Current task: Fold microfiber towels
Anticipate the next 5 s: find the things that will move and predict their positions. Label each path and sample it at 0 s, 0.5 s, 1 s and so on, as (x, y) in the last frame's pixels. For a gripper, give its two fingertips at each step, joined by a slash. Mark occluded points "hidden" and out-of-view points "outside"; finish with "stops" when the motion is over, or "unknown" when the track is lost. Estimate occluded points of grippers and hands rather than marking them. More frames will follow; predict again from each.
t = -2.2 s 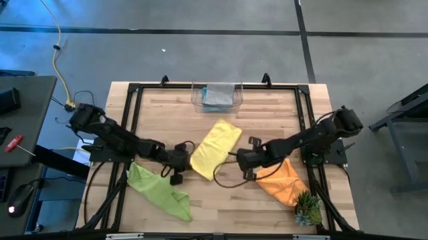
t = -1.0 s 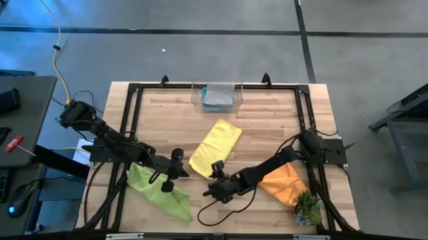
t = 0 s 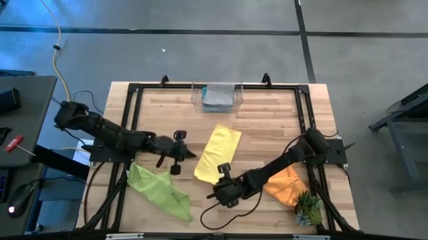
yellow microfiber towel: (218, 154) (221, 152) (224, 151) (226, 146) (227, 141) (228, 137) (229, 133) (230, 131) (231, 132) (229, 146) (229, 155)
robot's left gripper: (196, 157)/(196, 157) (211, 148)/(211, 148) (207, 133)/(207, 133) (204, 126)/(204, 126) (202, 125)/(202, 125) (202, 128)/(202, 128) (202, 131)/(202, 131) (203, 135)/(203, 135) (201, 133)/(201, 133) (204, 138)/(204, 138) (208, 138)/(208, 141)
robot's right gripper: (217, 184)/(217, 184) (221, 181)/(221, 181) (229, 157)/(229, 157) (234, 141)/(234, 141) (231, 131)/(231, 131) (235, 127)/(235, 127) (238, 122)/(238, 122) (239, 122)/(244, 115) (231, 141)/(232, 140) (233, 160)/(233, 160) (233, 145)/(237, 139)

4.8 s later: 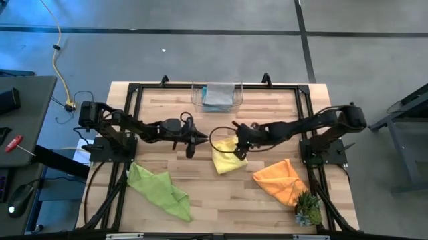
robot's left gripper: (208, 138)/(208, 140) (207, 139)/(208, 142) (208, 141)/(208, 143) (213, 147)/(213, 147) stops
robot's right gripper: (236, 145)/(239, 140) (232, 144)/(236, 138) (230, 143)/(231, 142) (232, 142)/(232, 141) (232, 145)/(236, 139) (231, 142)/(231, 140) (231, 144)/(233, 139) (229, 144)/(230, 142) (230, 137)/(230, 137) (231, 135)/(231, 135) (231, 134)/(231, 134)

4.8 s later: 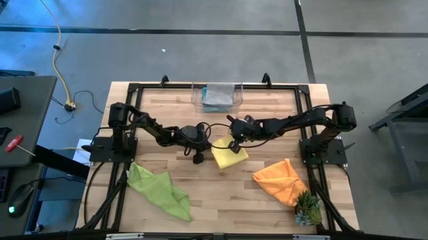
yellow microfiber towel: (229, 152) (226, 151) (226, 151) (226, 151) (225, 149) (219, 147) (220, 147) (219, 147) (217, 147) (216, 148) (216, 154)
robot's left gripper: (213, 148)/(213, 148) (212, 145)/(212, 145) (204, 149)/(204, 152) (212, 154)/(212, 154) (213, 145)/(213, 145) (205, 137)/(205, 137) (202, 138)/(202, 138) (213, 145)/(213, 145) (208, 145)/(208, 145) (210, 138)/(210, 138) (207, 142)/(207, 142)
robot's right gripper: (231, 134)/(231, 134) (231, 136)/(231, 136) (231, 137)/(231, 137) (229, 136)/(229, 136) (229, 136)/(229, 136) (230, 136)/(230, 136) (230, 135)/(232, 132) (226, 145)/(227, 143) (226, 143)/(226, 142) (214, 157)/(214, 156) (222, 159)/(222, 159)

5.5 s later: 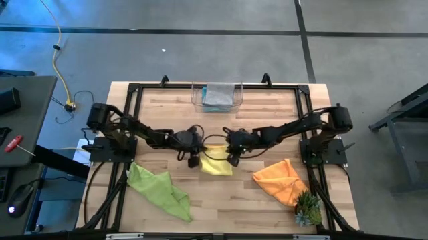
yellow microfiber towel: (217, 160) (221, 151) (221, 151) (224, 157) (227, 157) (227, 157) (227, 157) (227, 157) (229, 156) (230, 154) (228, 146)
robot's left gripper: (207, 149)/(207, 149) (203, 147)/(203, 147) (203, 146)/(203, 146) (207, 167)/(207, 167) (212, 141)/(212, 142) (220, 137)/(220, 145) (223, 144)/(223, 148) (223, 146)/(223, 146) (226, 144)/(226, 144) (226, 142)/(226, 142) (223, 137)/(223, 139)
robot's right gripper: (226, 152)/(227, 149) (225, 143)/(226, 142) (223, 145)/(223, 143) (227, 165)/(227, 164) (239, 159)/(240, 159) (242, 158)/(247, 154) (241, 158)/(247, 153) (246, 152)/(252, 146) (238, 148)/(240, 140) (232, 151)/(231, 142) (229, 146)/(229, 145)

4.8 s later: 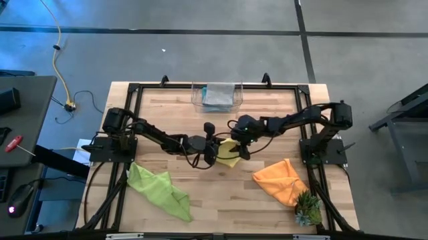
yellow microfiber towel: (229, 153) (226, 135) (214, 107) (208, 91) (208, 91) (209, 93) (214, 95) (215, 95) (214, 95) (213, 95) (211, 94)
robot's left gripper: (225, 140)/(225, 140) (209, 128)/(210, 134) (192, 120)/(194, 126) stops
robot's right gripper: (229, 151)/(229, 147) (229, 135)/(229, 134) (216, 94)/(216, 94) (209, 86)/(209, 86) (211, 89)/(211, 89) (211, 90)/(211, 90) (218, 94)/(223, 92) (217, 93)/(221, 90) (220, 95)/(222, 94) (215, 90)/(215, 90) (214, 89)/(214, 89)

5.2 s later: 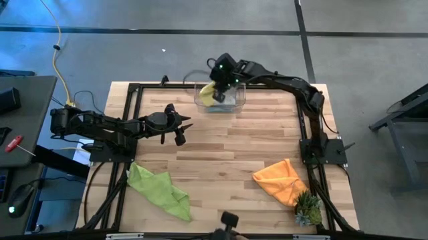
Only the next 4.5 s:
yellow microfiber towel: (210, 94) (212, 94) (213, 95) (211, 92) (202, 86) (196, 87) (197, 95) (198, 103) (199, 109) (199, 112)
robot's left gripper: (191, 119)/(193, 124) (191, 119)/(192, 124) (190, 119)/(192, 124) (190, 119)/(192, 124) (191, 106)/(194, 113) (184, 89)/(191, 98) (181, 86)/(185, 91) (184, 93)/(184, 93) (195, 107)/(195, 107) (190, 110)/(190, 110)
robot's right gripper: (214, 88)/(214, 88) (215, 83)/(215, 83) (214, 90)/(214, 90) (217, 91)/(218, 91) (205, 81)/(205, 81) (197, 82)/(197, 82) (195, 87)/(195, 87) (204, 91)/(205, 88) (213, 98)/(214, 87) (206, 115)/(207, 103)

